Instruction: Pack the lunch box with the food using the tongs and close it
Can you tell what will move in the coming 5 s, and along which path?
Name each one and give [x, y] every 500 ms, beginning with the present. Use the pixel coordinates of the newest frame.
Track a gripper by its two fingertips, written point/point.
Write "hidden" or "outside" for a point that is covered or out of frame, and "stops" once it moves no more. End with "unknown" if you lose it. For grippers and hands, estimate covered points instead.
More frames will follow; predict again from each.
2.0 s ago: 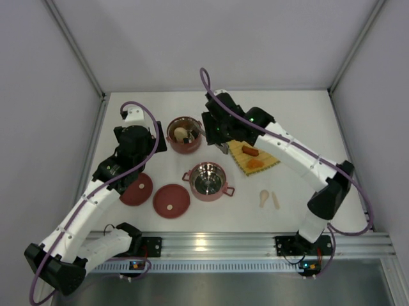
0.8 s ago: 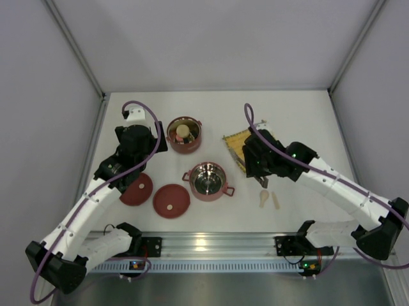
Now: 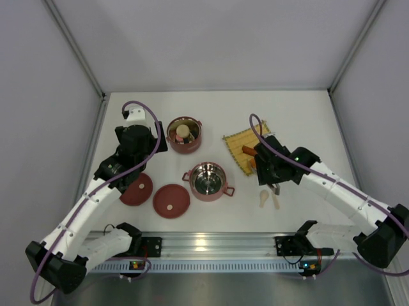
metal tongs: [265, 173] [265, 173] [265, 172] [265, 168] [264, 166] [261, 160] [252, 160] [234, 172] [230, 175] [232, 169] [254, 152]
orange fried food piece: [255, 164] [255, 163] [257, 160] [257, 157] [256, 156] [253, 151] [242, 150] [217, 163] [215, 167] [206, 179] [201, 184]
robot's right gripper: [262, 180]/[274, 178] [262, 180]/[273, 178] [263, 177]/[271, 175] [264, 172]/[272, 170] [264, 172]/[270, 171] [262, 161]/[268, 160] [254, 164]/[260, 162] [235, 176]/[240, 173] [229, 180]/[236, 177] [229, 180]/[237, 176] [254, 155]/[264, 153]

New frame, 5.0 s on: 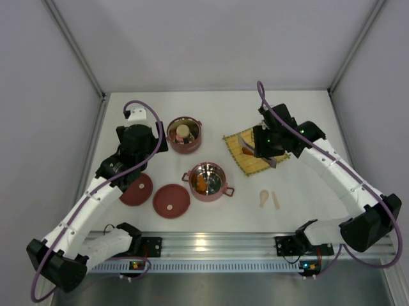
metal tongs: [257, 150] [256, 149] [257, 150] [258, 153] [260, 155] [260, 146] [262, 151] [263, 156] [265, 160] [267, 157] [269, 152]
red-brown sausage: [250, 151] [250, 151] [251, 151] [252, 151] [253, 150] [255, 151] [255, 151] [256, 150] [257, 149] [261, 147] [261, 146]
robot's right gripper: [255, 154]/[265, 153] [253, 153]/[263, 151] [256, 157]/[267, 154] [258, 161]/[267, 158] [259, 160]/[264, 159] [259, 149]/[262, 148] [259, 153]/[269, 151] [263, 162]/[276, 159] [264, 163]/[271, 162] [265, 162]/[271, 161] [267, 154]/[274, 153]

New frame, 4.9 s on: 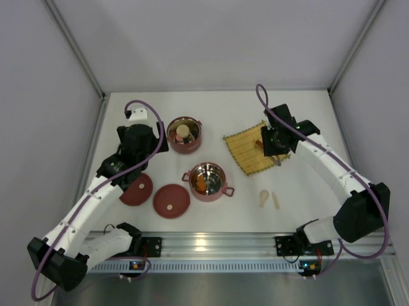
metal tongs: [268, 152] [270, 156] [271, 159] [271, 160] [273, 160] [272, 160] [273, 159] [275, 157] [276, 154] [277, 151] [277, 149]
robot's right gripper: [266, 154]/[274, 153] [269, 153]/[278, 153] [268, 161]/[277, 161] [268, 161]/[276, 161] [271, 162]/[279, 163] [271, 162]/[277, 163] [272, 162]/[275, 162] [273, 159]/[276, 160] [276, 157]/[280, 157] [277, 154]/[283, 154] [277, 149]/[284, 149]

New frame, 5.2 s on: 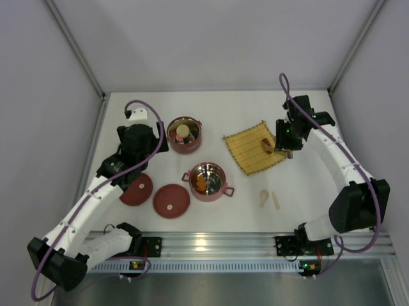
metal tongs: [277, 148] [276, 147] [275, 147] [277, 146] [278, 146] [278, 146] [277, 144] [271, 141] [264, 139] [259, 138] [252, 146]
red-brown sausage: [267, 146] [267, 146] [267, 146] [267, 146] [267, 146] [267, 146] [264, 145] [253, 141] [246, 138] [238, 136] [226, 143]
robot's right gripper: [276, 149]/[285, 150] [273, 150]/[283, 150] [274, 148]/[282, 148] [277, 146]/[284, 148] [279, 147]/[285, 149] [279, 148]/[283, 149] [278, 147]/[282, 148] [272, 140]/[276, 141] [266, 141]/[270, 142] [259, 138]/[263, 138] [254, 145]/[258, 145]

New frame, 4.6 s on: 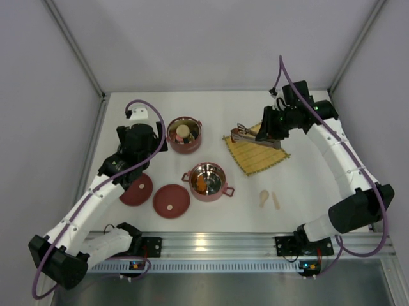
metal tongs: [257, 138] [251, 150] [244, 166] [238, 180] [236, 179] [235, 178] [238, 175] [252, 158] [295, 137] [310, 141] [306, 153]
red-brown sausage: [235, 135] [223, 145] [214, 162] [210, 178] stops
robot's right gripper: [257, 139]/[261, 139] [253, 147]/[257, 147] [243, 169]/[247, 168] [239, 182]/[243, 181] [236, 180]/[240, 179] [235, 179]/[240, 178] [235, 179]/[240, 178] [253, 158]/[259, 158] [298, 136]/[302, 139] [310, 142]/[316, 145] [305, 165]/[314, 169]

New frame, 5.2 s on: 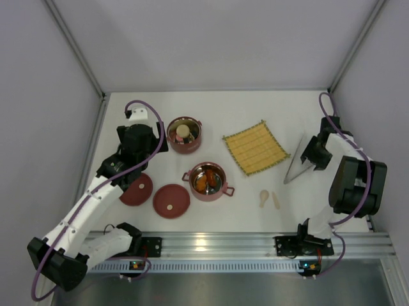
round dark red lid: [171, 201] [171, 201] [171, 201] [171, 201] [171, 201] [170, 201] [169, 200] [162, 197] [155, 193] [172, 187] [191, 182]
robot's left gripper: [137, 140]/[162, 137] [137, 140]/[162, 137] [133, 140]/[158, 136] [117, 136]/[142, 127] [106, 121]/[131, 107] [106, 122]/[132, 109] [106, 126]/[132, 113] [107, 126]/[132, 114] [108, 126]/[133, 114] [118, 125]/[143, 114] [133, 140]/[157, 131]
robot's right gripper: [304, 164]/[314, 169] [307, 156]/[319, 163] [226, 128]/[239, 128] [182, 190]/[191, 185] [179, 204]/[187, 200] [181, 207]/[189, 203] [183, 205]/[189, 203] [184, 202]/[185, 202] [171, 187]/[172, 187] [208, 159]/[210, 159] [225, 168]/[227, 168]

